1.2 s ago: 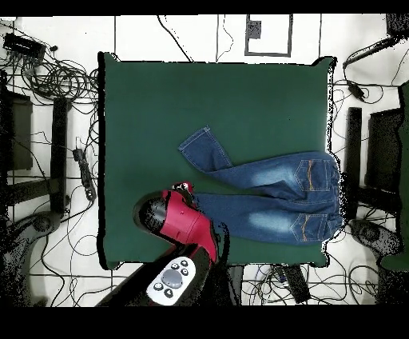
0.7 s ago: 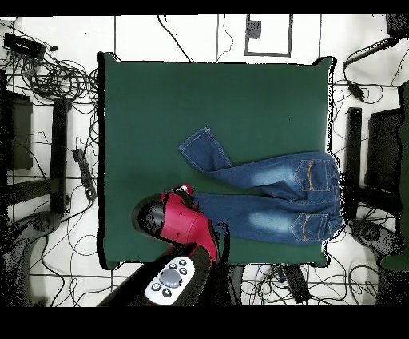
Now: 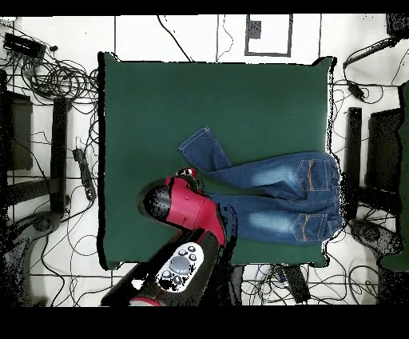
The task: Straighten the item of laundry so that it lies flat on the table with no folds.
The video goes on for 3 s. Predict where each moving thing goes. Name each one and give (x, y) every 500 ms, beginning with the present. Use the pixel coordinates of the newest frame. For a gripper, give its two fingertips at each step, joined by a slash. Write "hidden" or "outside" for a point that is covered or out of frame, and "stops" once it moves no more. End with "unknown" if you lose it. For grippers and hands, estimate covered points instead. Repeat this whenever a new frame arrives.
gripper: (201, 170)/(205, 182) (195, 151)/(200, 163) (187, 141)/(191, 152) (184, 136)/(189, 147) (184, 135)/(189, 144) (186, 137)/(186, 137) (184, 140)/(184, 140)

